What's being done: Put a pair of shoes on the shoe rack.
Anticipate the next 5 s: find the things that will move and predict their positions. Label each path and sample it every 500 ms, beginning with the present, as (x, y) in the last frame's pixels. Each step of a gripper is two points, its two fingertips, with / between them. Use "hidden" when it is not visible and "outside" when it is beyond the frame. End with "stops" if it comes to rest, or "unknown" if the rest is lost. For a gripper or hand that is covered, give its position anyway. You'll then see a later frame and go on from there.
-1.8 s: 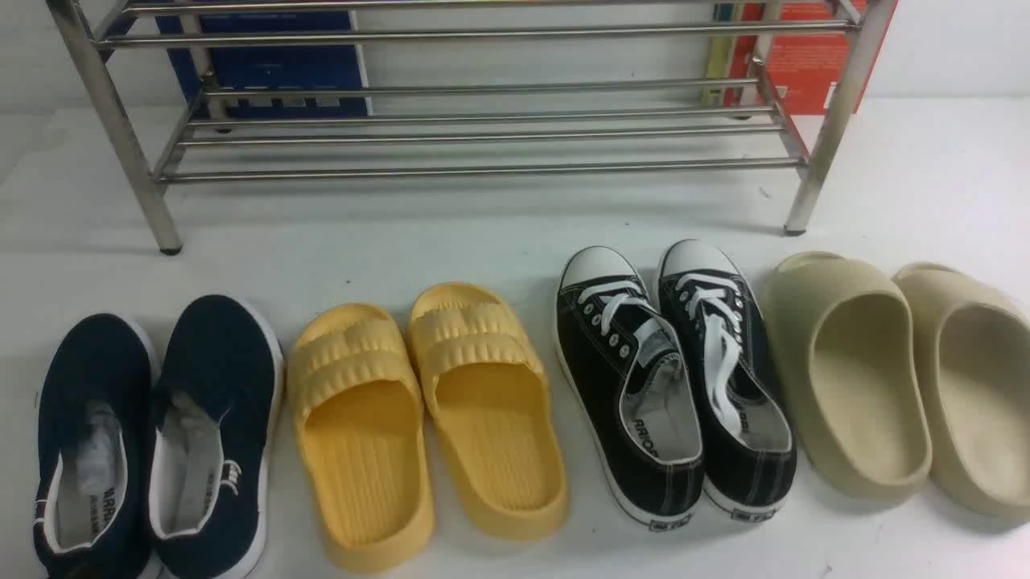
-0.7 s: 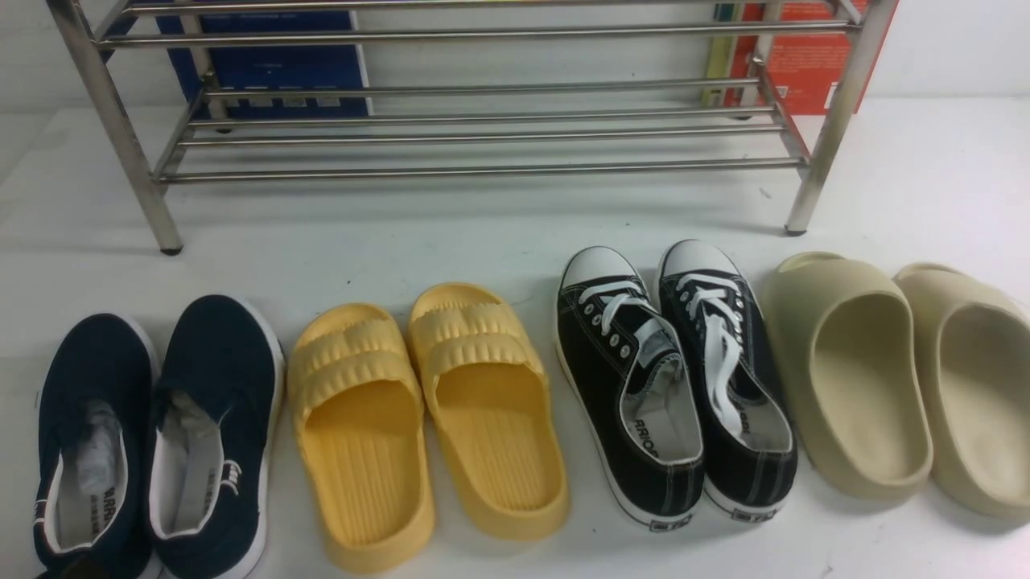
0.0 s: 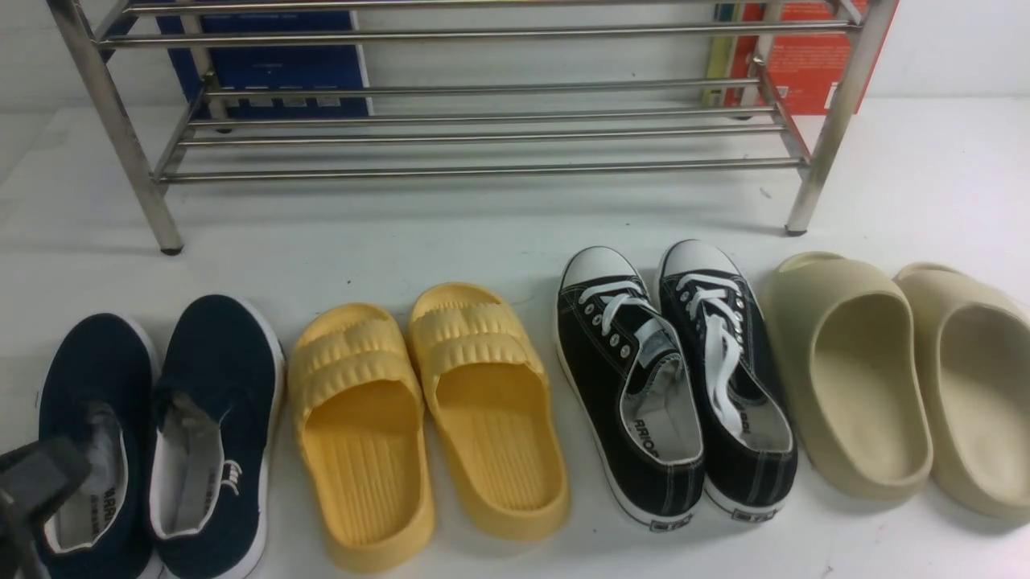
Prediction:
navy slip-on shoe: (97, 452) (97, 452) (97, 452) (97, 452) (97, 455) (79, 457) (58, 460) (118, 368) (178, 277) (238, 185) (229, 168)
robot's left gripper: (63, 465)/(63, 465) (100, 476)/(100, 476) (121, 485)/(121, 485) (110, 484)/(123, 480) (93, 497)/(140, 487) (115, 519)/(148, 511) (83, 514)/(86, 513) (96, 437)/(98, 437) (211, 295)/(213, 295) (255, 225)/(257, 226) (275, 186)/(276, 186)

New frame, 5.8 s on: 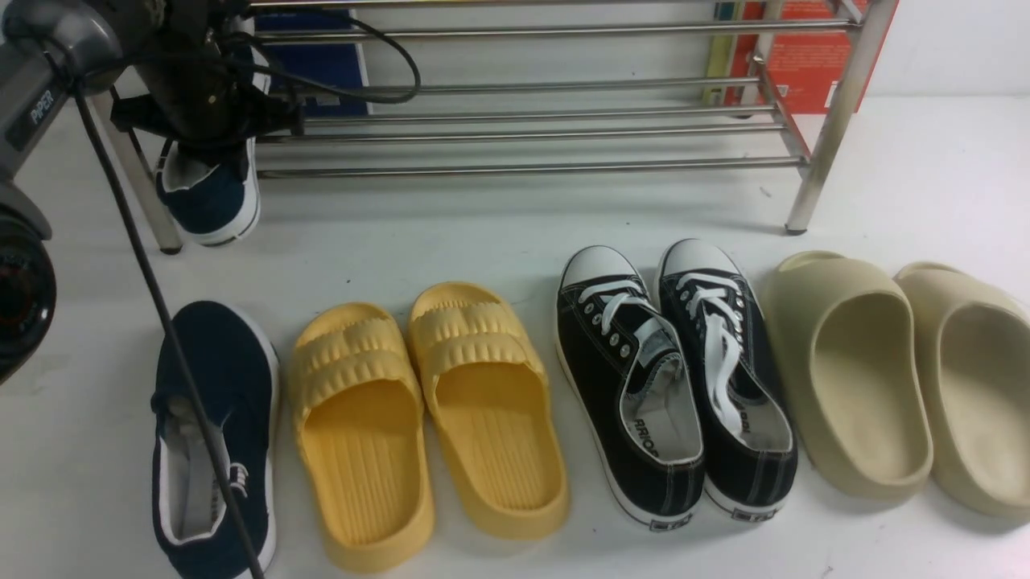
navy slip-on shoe: (216, 442) (216, 442) (216, 442) (216, 442) (216, 442) (216, 442) (216, 442) (207, 454) (196, 391) (250, 266) (333, 150)
robot's left gripper: (238, 167)/(239, 167) (242, 166)/(243, 166) (232, 146)/(250, 147) (218, 107)/(252, 104) (157, 236)/(157, 236) (150, 541)/(150, 541) (192, 515)/(243, 505) (238, 533)/(259, 528) (188, 498)/(191, 497) (298, 326)/(301, 326) (353, 195)/(355, 196)

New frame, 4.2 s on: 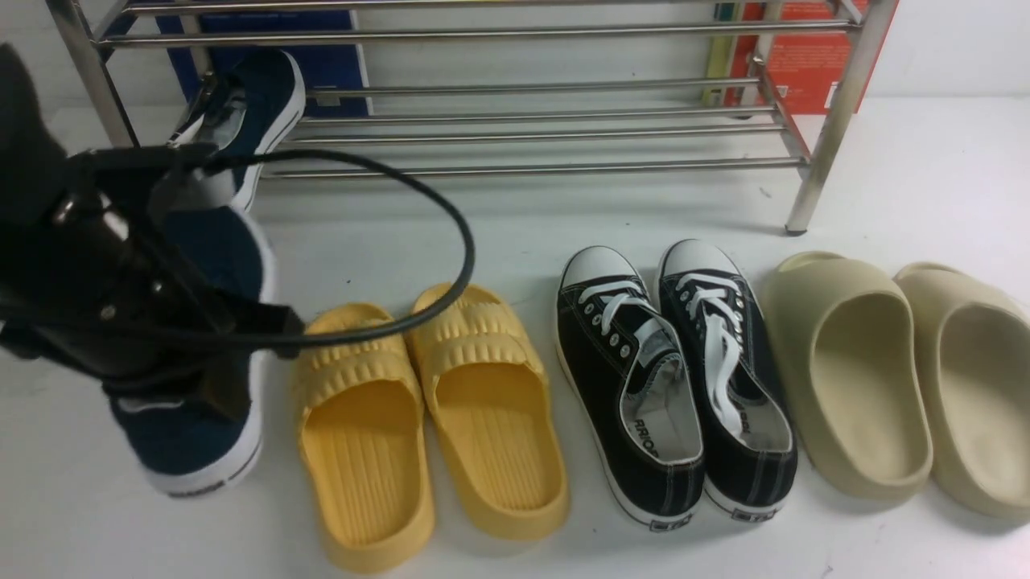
navy slip-on shoe: (193, 344) (287, 213) (349, 127) (333, 121) (335, 124) (345, 126) stops
robot's left gripper: (220, 403)/(222, 403) (322, 264)/(324, 264) (362, 171)/(364, 172) (353, 159)/(354, 159) (354, 167)/(356, 168) (359, 170)/(361, 170) (367, 165)/(368, 165) (358, 156)/(373, 161) (338, 104)/(371, 110) (302, 153)/(302, 153) (338, 234)/(339, 234)

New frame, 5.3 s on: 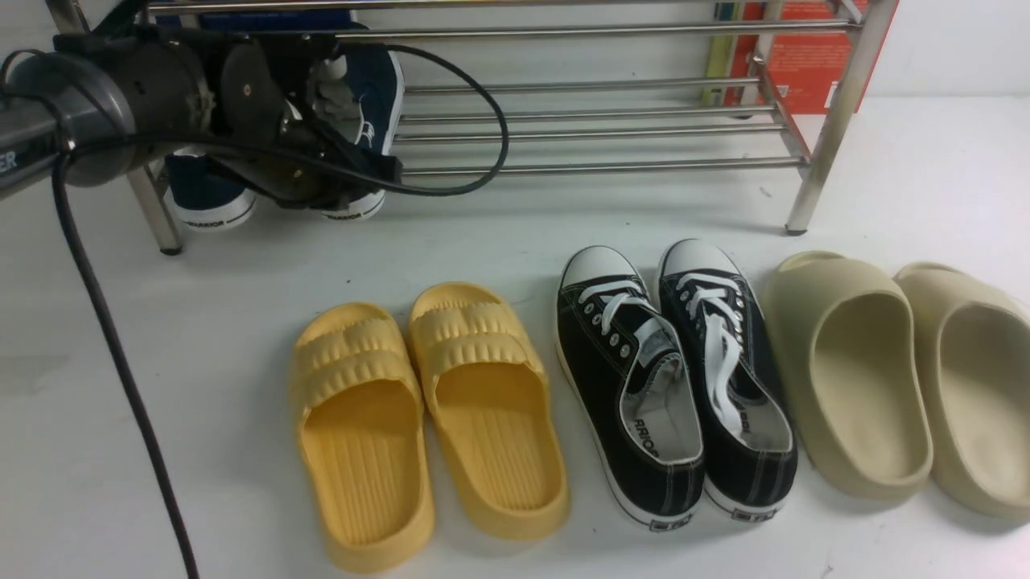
robot's left gripper: (345, 199)/(345, 199) (348, 222)/(348, 222) (352, 218)/(352, 218) (352, 218)/(352, 218) (227, 288)/(227, 288) (121, 448)/(121, 448) (117, 475)/(118, 475) (30, 507)/(30, 507) outside stops

